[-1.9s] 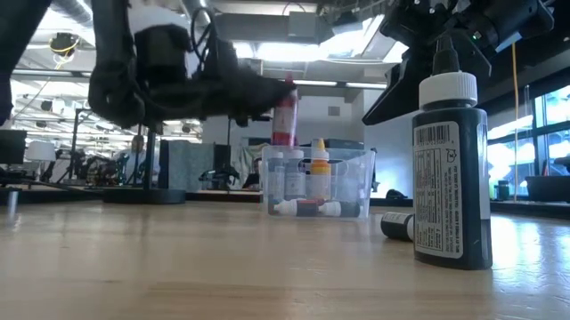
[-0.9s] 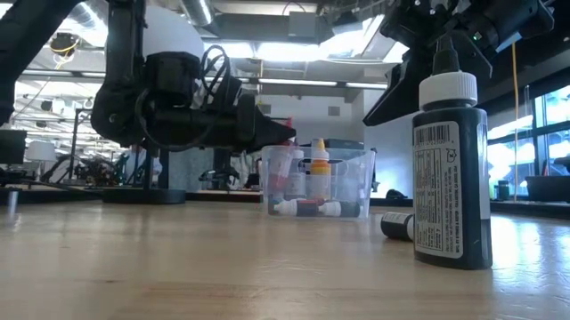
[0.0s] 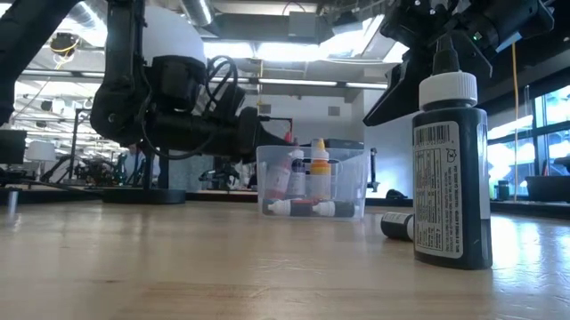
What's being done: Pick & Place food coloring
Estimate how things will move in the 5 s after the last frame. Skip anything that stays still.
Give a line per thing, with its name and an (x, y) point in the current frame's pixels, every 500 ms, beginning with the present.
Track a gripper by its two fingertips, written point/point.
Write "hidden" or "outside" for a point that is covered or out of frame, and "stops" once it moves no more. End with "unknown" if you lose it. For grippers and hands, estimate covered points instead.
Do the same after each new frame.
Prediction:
robot's left gripper: (289, 151)/(294, 149) (289, 152)/(294, 150) (288, 153)/(295, 149) (293, 141)/(298, 135) (294, 90)/(298, 81) (274, 53)/(258, 36) (245, 89)/(230, 71) (238, 104)/(222, 88) (238, 106)/(223, 91) (236, 110)/(220, 96) (236, 111)/(220, 97)
robot's right gripper: (368, 123)/(365, 123) (369, 123)/(365, 123) (369, 123)/(365, 123) (369, 123)/(365, 123) (372, 120)/(366, 121) (424, 24)/(396, 38) (400, 43)/(385, 56) (400, 125)/(390, 133) (410, 179)/(398, 182) (394, 171)/(384, 179) (403, 211)/(392, 214)

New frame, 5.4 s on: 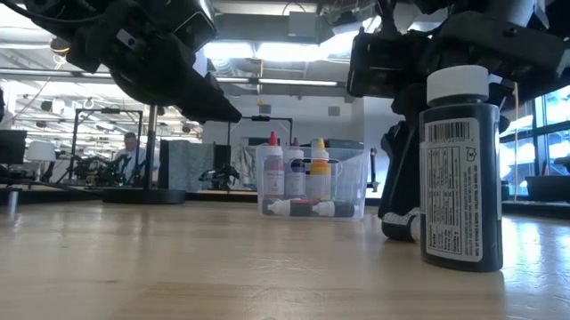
large black food coloring bottle: (460, 167) (460, 168) (460, 169) (460, 169) (473, 165) (496, 161) (447, 172) (307, 200) (279, 206) stops
small dark bottle with white cap: (409, 228) (413, 228) (414, 228) (412, 228) (433, 231) (473, 236) (501, 237) hidden hidden hidden hidden
robot's left gripper: (239, 117)/(226, 105) (238, 121)/(226, 110) (238, 121)/(226, 110) (238, 121)/(226, 110) (238, 121)/(225, 111) (238, 121)/(225, 111) (238, 122)/(225, 111) (239, 122)/(228, 112) (238, 124)/(226, 115) stops
robot's right gripper: (401, 221)/(389, 224) (415, 233)/(400, 232) (415, 236)/(402, 233) (414, 236)/(401, 233) (417, 252)/(403, 248) (444, 259)/(421, 252) (466, 252)/(441, 240) (476, 229)/(451, 215) (519, 170)/(506, 163) outside outside

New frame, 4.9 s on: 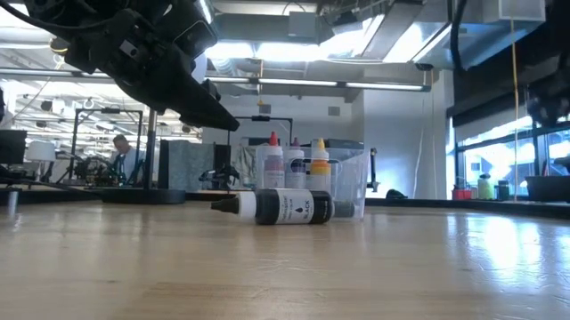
small dark bottle with white cap: hidden hidden hidden hidden hidden hidden (527, 174) (366, 128) (313, 146) (324, 166) hidden
robot's left gripper: (236, 127)/(225, 117) (237, 128)/(227, 120) (241, 124)/(232, 114) (242, 130)/(237, 122) (243, 132)/(243, 126) (243, 132)/(242, 126) (243, 131)/(243, 124) (242, 133)/(242, 126) (234, 145)/(233, 140) (233, 145)/(230, 138) (237, 134)/(232, 125)
robot's right gripper: outside outside outside outside outside outside outside (343, 125)/(340, 123) (308, 160)/(306, 159) (318, 173)/(315, 172) (305, 126)/(300, 126)

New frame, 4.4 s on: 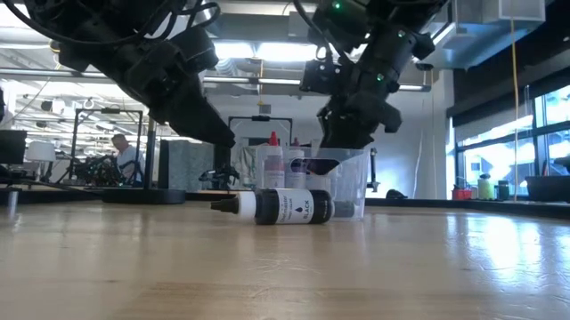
large black food coloring bottle: (279, 206) (278, 206) (277, 206) (277, 206) (277, 206) (278, 205) (280, 204) (262, 167) (208, 115) (106, 144) (75, 162)
small dark bottle with white cap: (324, 166) hidden hidden hidden hidden hidden hidden (310, 205) stops
robot's left gripper: (233, 145)/(232, 139) (238, 136)/(235, 128) (218, 137)/(210, 124) (206, 176)/(200, 169) (224, 210)/(224, 210) (233, 211)/(233, 213) (233, 210)/(232, 210) (218, 158)/(217, 157) (174, 92)/(171, 89) (91, 101)/(89, 99) (66, 120)/(61, 118)
robot's right gripper: (318, 173)/(315, 172) (311, 148)/(307, 147) (328, 135)/(318, 135) (310, 148)/(304, 144) (312, 149)/(305, 145) (312, 150)/(305, 145) (312, 150)/(306, 146) (300, 117)/(295, 117) (292, 106)/(289, 108) (292, 107)/(288, 108) (296, 111)/(291, 111)

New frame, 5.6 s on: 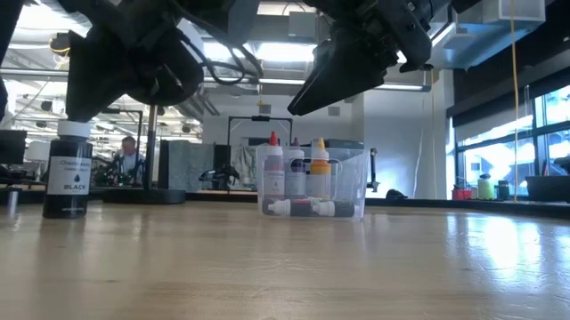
large black food coloring bottle: (69, 164) (77, 166) (77, 166) (77, 166) (77, 166) (77, 166) (82, 168) (84, 168) (86, 168) stops
robot's left gripper: (78, 119)/(69, 115) (91, 112)/(81, 108) (151, 61)/(149, 56) (107, 69)/(101, 60) (90, 94)/(83, 81) (66, 123)/(51, 116) (49, 140)/(36, 138) (81, 145)/(76, 142) (95, 131)/(92, 128) (104, 138)/(104, 137) (105, 136)/(105, 134)
robot's right gripper: (297, 113)/(291, 112) (297, 113)/(292, 112) (306, 120)/(300, 120) (252, 76)/(253, 80) (236, 98)/(238, 99) (237, 99)/(239, 101) (237, 103)/(240, 104) (245, 114)/(245, 114) (244, 115)/(245, 115) (244, 115)/(246, 115) (269, 118)/(267, 119)

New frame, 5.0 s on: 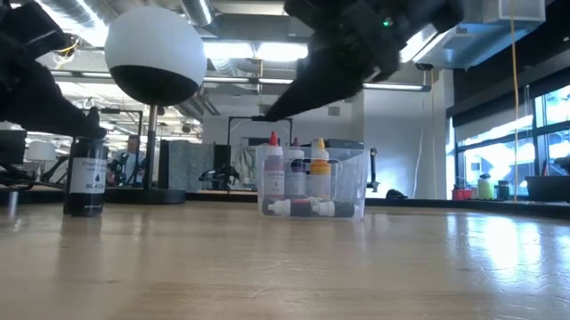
large black food coloring bottle: (89, 167) (183, 168) (276, 169) (314, 169) (315, 169) (315, 169) (315, 169) (315, 169) (315, 163) (312, 132) (309, 108)
robot's left gripper: (105, 136)/(105, 134) (197, 61)/(192, 52) (305, 94)/(300, 85) (330, 131)/(328, 125) (328, 137)/(326, 131) (330, 123)/(321, 113) (265, 77)/(254, 61) (231, 68)/(223, 51) stops
robot's right gripper: (269, 118)/(267, 119) (342, 80)/(335, 88) (376, 61)/(363, 76) (370, 103)/(358, 113) (368, 104)/(355, 114) (367, 101)/(354, 111) (356, 78)/(341, 100) (311, 92)/(301, 109) (313, 124)/(305, 134) (311, 126)/(305, 133) (315, 20)/(310, 34)

